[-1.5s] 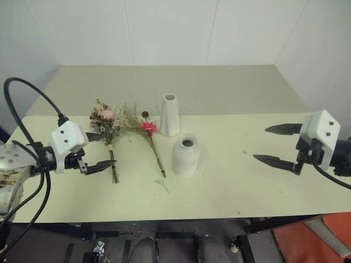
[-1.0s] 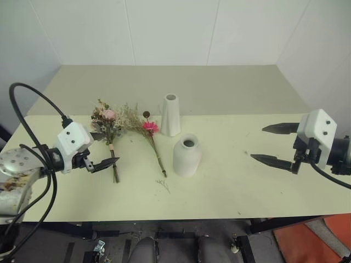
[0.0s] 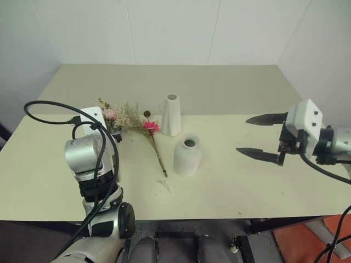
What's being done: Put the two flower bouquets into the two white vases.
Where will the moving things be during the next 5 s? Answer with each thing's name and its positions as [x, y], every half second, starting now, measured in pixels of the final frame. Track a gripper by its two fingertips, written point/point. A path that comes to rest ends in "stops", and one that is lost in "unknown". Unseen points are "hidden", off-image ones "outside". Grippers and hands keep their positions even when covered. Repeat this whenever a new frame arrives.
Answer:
pink rose bouquet: [109, 133] [110, 133] [112, 132] [114, 132] [114, 132] [120, 131] [107, 105] [78, 24] [107, 26] [132, 23] [148, 27]
magenta daisy bouquet: [145, 133] [146, 133] [147, 133] stops
left gripper: [95, 142]/[119, 141] [98, 143]/[121, 141] [102, 144]/[123, 142] [107, 146]/[127, 144] [110, 144]/[125, 142] [120, 144]/[123, 143] [111, 119]/[115, 118] [94, 41]/[98, 40] [129, 44]/[133, 43] [148, 42]/[152, 40] [160, 49]/[164, 48]
right gripper: [245, 122]/[236, 148] [248, 122]/[237, 149] [250, 122]/[239, 150] [252, 122]/[240, 150] [253, 125]/[241, 152] [254, 124]/[242, 151] [255, 123]/[242, 150] [260, 120]/[244, 147] [264, 126]/[245, 152] stops

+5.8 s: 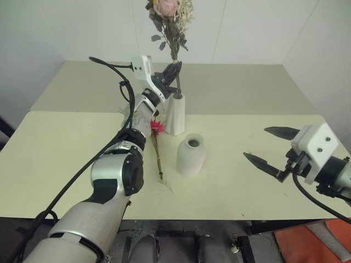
pink rose bouquet: [172, 32] [174, 33] [176, 35] [173, 48] [172, 60] [171, 60] [169, 60] [168, 60] [168, 60] [168, 60] [174, 59]
magenta daisy bouquet: [149, 133] [149, 133] [149, 133] [149, 133] [149, 133] [149, 133] [149, 133] [149, 133] [149, 133] [142, 120] [95, 29]
left gripper: [177, 61]/[182, 61] [176, 64]/[182, 66] [176, 68]/[182, 70] [168, 69]/[183, 75] [161, 62]/[185, 71] [150, 90]/[172, 95] [139, 118]/[158, 120] [139, 136]/[156, 137] [147, 148]/[162, 149] [147, 137]/[152, 138] [107, 36]/[112, 33]

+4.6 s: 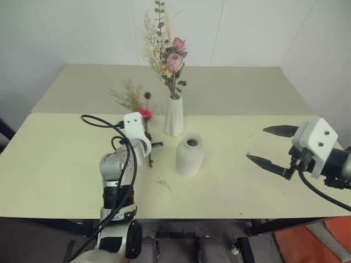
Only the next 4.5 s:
pink rose bouquet: [168, 60] [175, 59] [170, 60] [168, 60] [168, 60] [168, 60] [168, 60] [168, 60] [168, 60] [165, 60]
magenta daisy bouquet: [139, 117] [83, 7] [173, 19] [213, 41] [216, 65] [222, 90] [225, 110] [225, 115] stops
left gripper: [145, 134]/[149, 135] [98, 11]/[103, 8] [183, 49]/[188, 50] [210, 85]/[214, 87] [211, 105]/[215, 107] [207, 113]/[212, 127] [181, 112]/[187, 132] [143, 116]/[150, 140] [118, 118]/[128, 143] [112, 117]/[124, 144]
right gripper: [263, 130]/[246, 155] [266, 129]/[248, 154] [287, 141]/[266, 166] [295, 145]/[271, 170] [298, 142]/[273, 166] [296, 139]/[272, 163] [295, 137]/[272, 161] [301, 134]/[281, 160] [297, 136]/[282, 162] [284, 141]/[274, 167]

